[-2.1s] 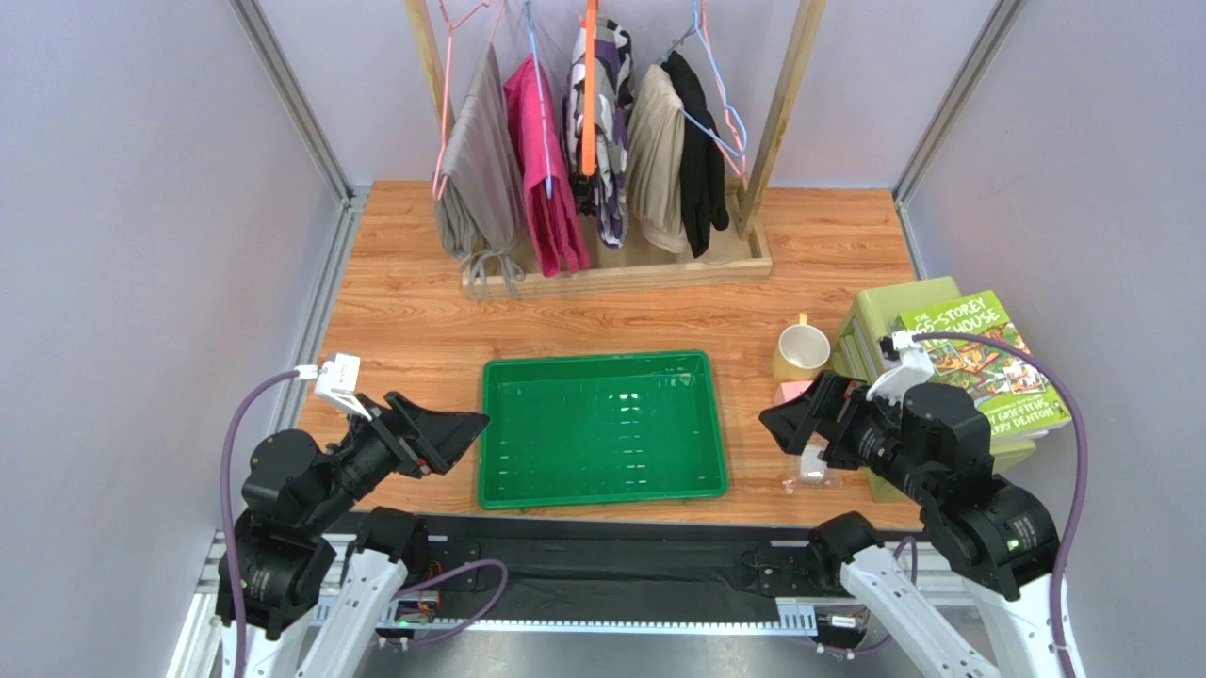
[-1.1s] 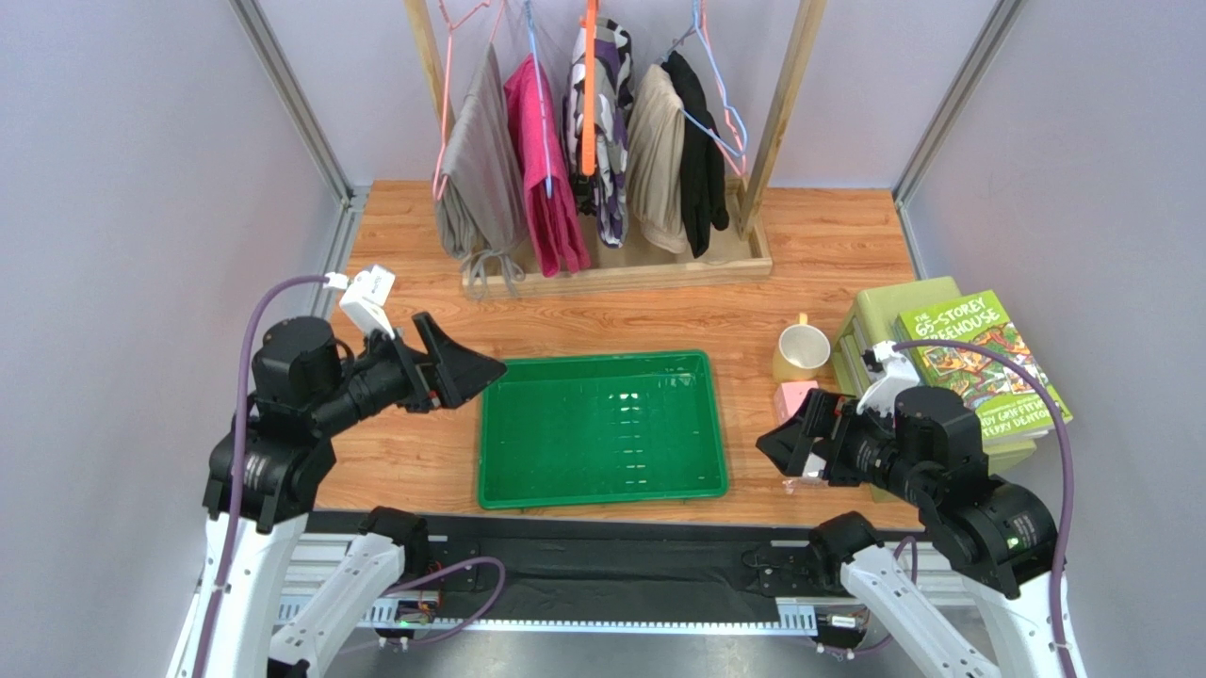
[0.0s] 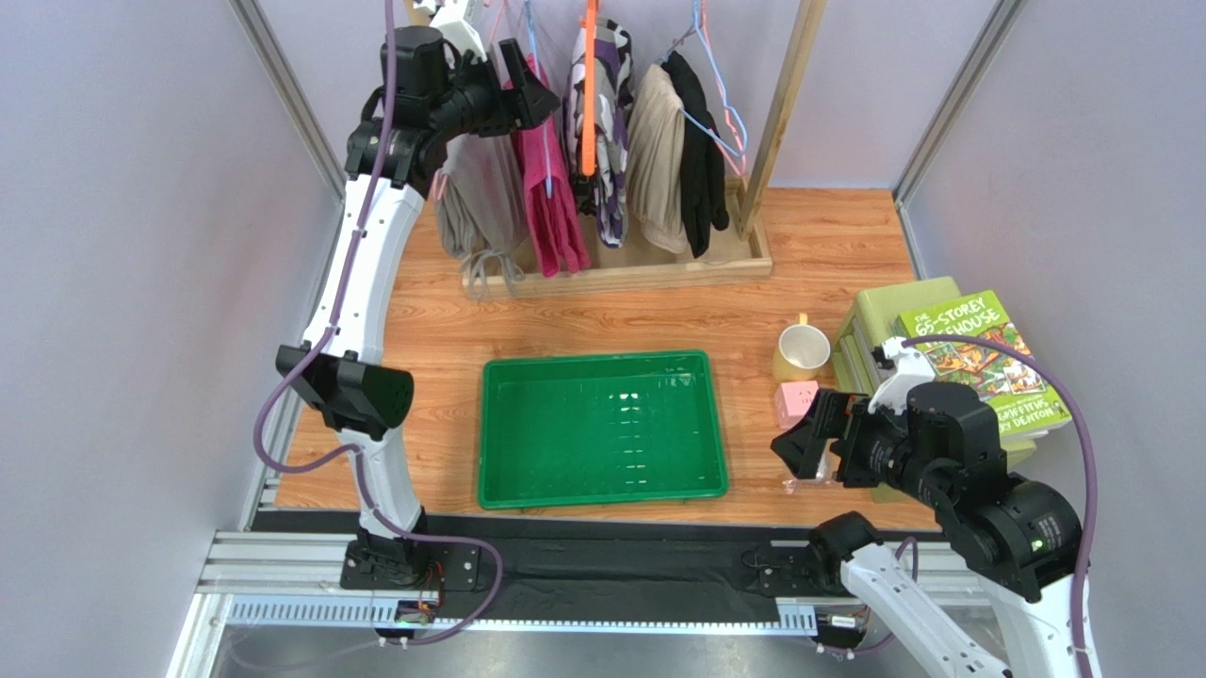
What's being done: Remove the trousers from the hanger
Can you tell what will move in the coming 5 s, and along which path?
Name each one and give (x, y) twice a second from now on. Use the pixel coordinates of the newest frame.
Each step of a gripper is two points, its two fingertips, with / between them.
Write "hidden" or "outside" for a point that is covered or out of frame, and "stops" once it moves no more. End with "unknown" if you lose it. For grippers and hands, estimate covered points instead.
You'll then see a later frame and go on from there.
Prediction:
pink trousers: (546, 173) (546, 173) (543, 174) (533, 183) (518, 205) (490, 254) (473, 351) (458, 407) (454, 414) (443, 402) (434, 399)
light blue wire hanger: (539, 94) (539, 94) (531, 94) (523, 93) (505, 97) (476, 138) (464, 217) (447, 278) (419, 312) (401, 322) (387, 324)
robot's left gripper: (516, 108)/(558, 101) (534, 83)/(558, 78) (540, 76)/(540, 76) (541, 79)/(541, 79) (527, 65)/(527, 65) (486, 122)/(486, 122) (481, 239)/(481, 239) (463, 284)/(463, 284) (435, 307)/(435, 307) (422, 315)/(422, 315) (410, 313)/(410, 313)
robot's right gripper: (775, 442)/(831, 444) (770, 444)/(825, 441) (774, 443)/(829, 438) (779, 444)/(832, 439) (778, 448)/(830, 441) (775, 447)/(827, 439) (749, 436)/(797, 430) (683, 433)/(727, 418) (539, 462)/(589, 415) (460, 455)/(514, 402) (423, 443)/(478, 390)

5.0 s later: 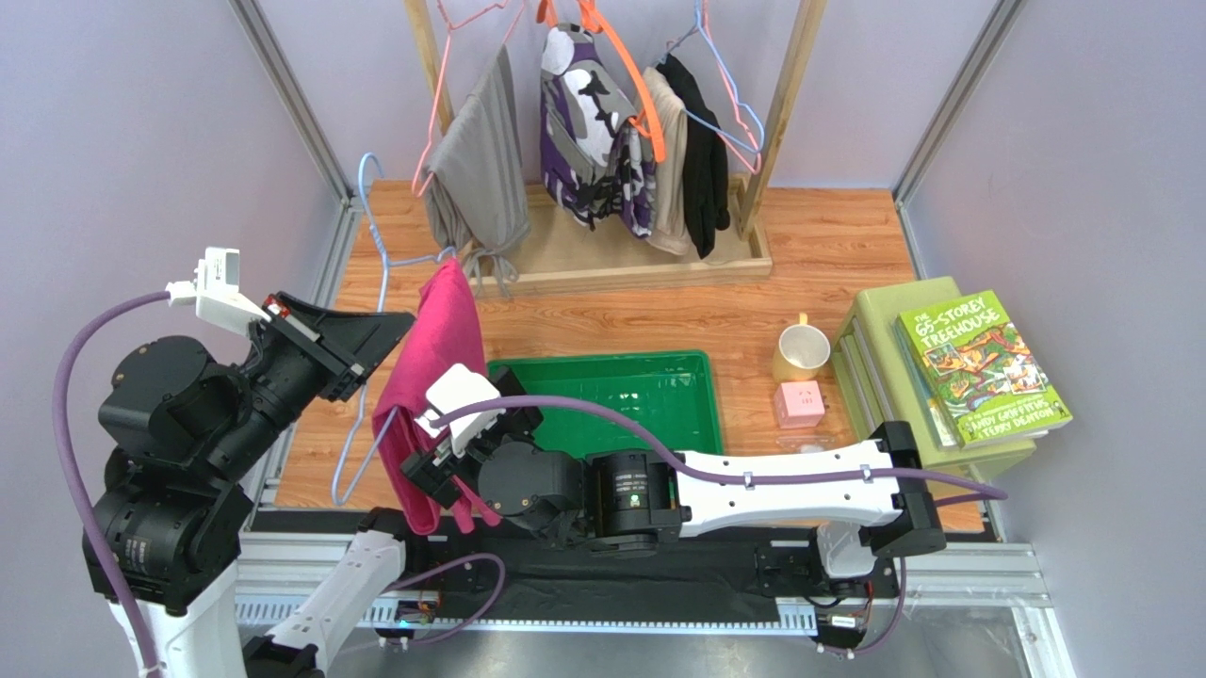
pink trousers: (433, 399) (427, 395) (420, 384) (422, 377) (447, 369) (437, 384) (440, 379) (448, 372) (469, 392) (481, 386) (578, 310)
light blue wire hanger: (386, 324) (378, 326) (370, 328) (369, 328) (375, 326) (375, 331) (375, 329) (382, 328) (409, 332) (426, 340) (426, 345)
robot's left gripper: (409, 313)/(409, 313) (402, 315)/(402, 315) (396, 316)/(396, 316) (393, 315)/(393, 315) (396, 315)/(396, 315) (405, 319)/(405, 319) (404, 319)/(404, 319) (408, 319)/(408, 319) (426, 327)/(426, 327) (429, 338)/(429, 338) (433, 347)/(433, 347)
robot's right gripper: (422, 442)/(477, 389) (407, 423)/(465, 375) (401, 411)/(462, 364) (411, 398)/(463, 361) (440, 387)/(484, 353) (411, 410)/(465, 357) (411, 383)/(435, 362) (438, 365)/(439, 364) (467, 361)/(468, 360) (480, 323)/(481, 322) (615, 221)/(616, 220)

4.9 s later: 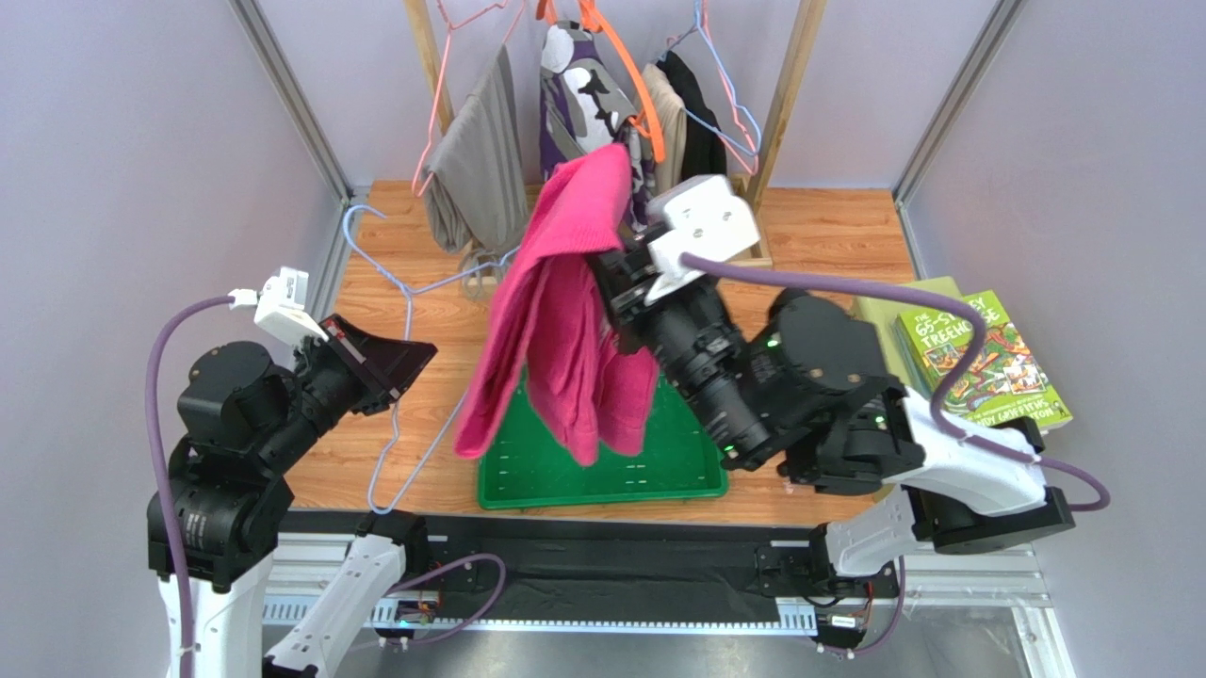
pink trousers: (565, 311) (657, 329) (689, 391) (697, 386) (612, 395) (593, 397) stops
light blue wire hanger: (426, 345) (427, 344) (419, 339) (418, 339) (405, 346) (411, 340) (430, 327) (420, 316) (384, 312) (376, 307) (374, 291)
robot's left gripper: (432, 345)/(432, 345) (421, 345)/(421, 345) (416, 344)/(416, 344) (415, 345)/(415, 345) (403, 351)/(403, 351) (404, 351)/(404, 351) (438, 333)/(438, 333) (403, 322)/(403, 322) (389, 317)/(389, 317) (385, 316)/(385, 316) (379, 324)/(410, 323)
robot's right gripper: (597, 232)/(599, 231) (679, 289)/(681, 289) (716, 326)/(718, 325) (699, 325)/(700, 324) (561, 375)/(561, 375) (525, 403)/(549, 380) (562, 413)/(603, 386) (417, 435)/(449, 412) (352, 472)/(379, 453) (348, 470)/(357, 463) (373, 471)/(373, 471)

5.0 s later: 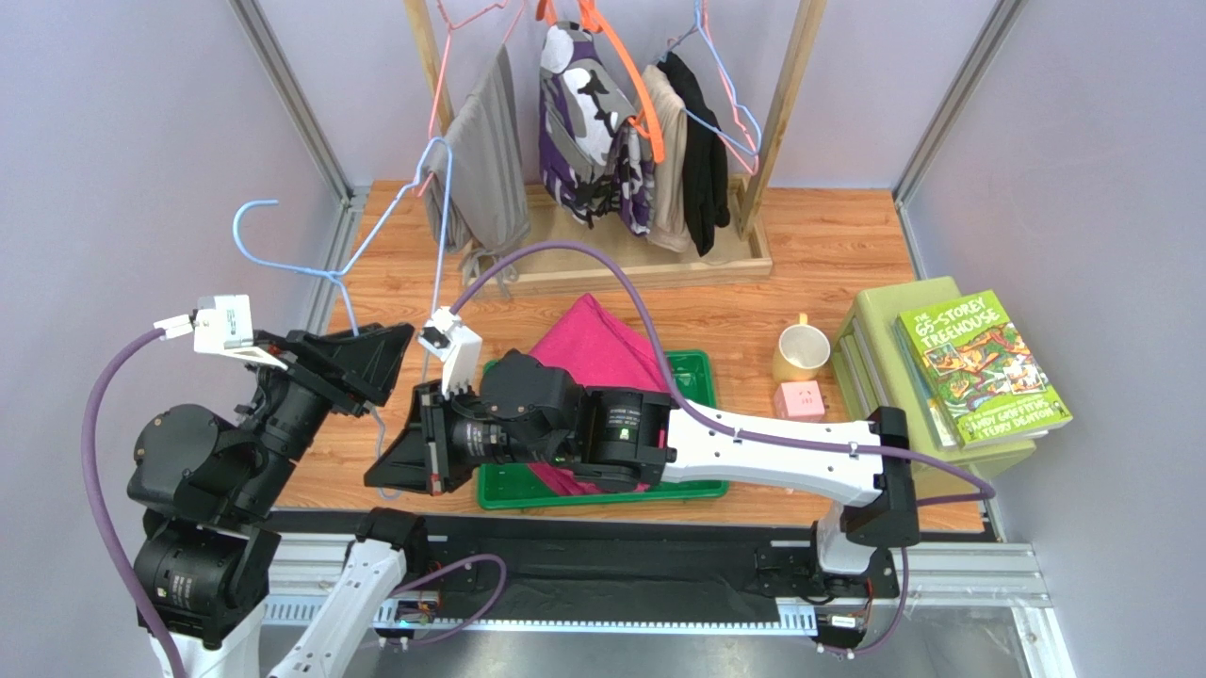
light blue wire hanger: (371, 292) (453, 273) (460, 263) (471, 260) (464, 255) (484, 192) (513, 125) (522, 83) (524, 75) (524, 85) (513, 90)
robot's left gripper: (379, 323)/(408, 321) (374, 343)/(415, 347) (449, 308)/(475, 319) (492, 320)/(497, 328) (499, 328)/(499, 328) (509, 258)/(509, 258) (544, 130)/(544, 130) (537, 82)/(537, 82) (540, 74)/(540, 74) (542, 99)/(542, 99) (519, 149)/(537, 104)
robot's right gripper: (370, 471)/(370, 471) (421, 422)/(421, 422) (443, 415)/(443, 415) (473, 430)/(473, 430) (475, 429)/(475, 429) (557, 416)/(578, 400) (727, 408)/(752, 390) (773, 414)/(798, 398) (762, 417)/(788, 403) (749, 417)/(774, 403) (722, 417)/(752, 406)

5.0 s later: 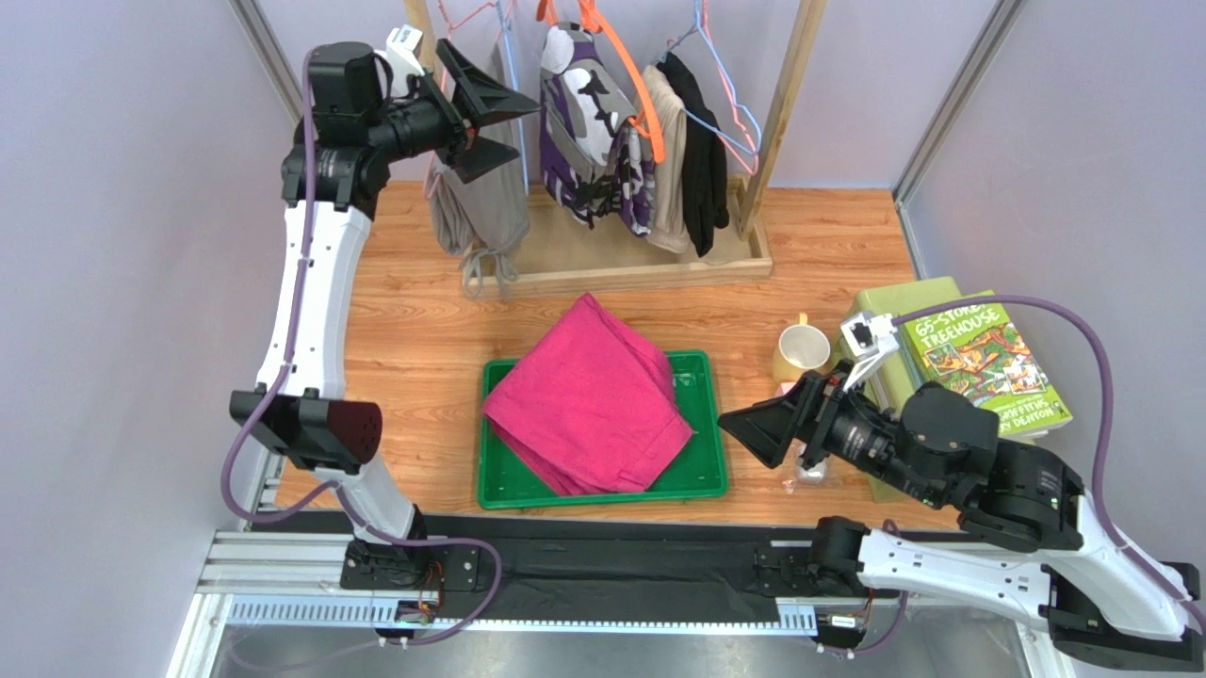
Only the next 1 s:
robot's left gripper: (517, 150)/(535, 105) (470, 249)/(506, 244) (518, 397)/(538, 419)
robot's right gripper: (720, 417)/(751, 406) (691, 400)/(731, 402) (687, 418)/(726, 431)

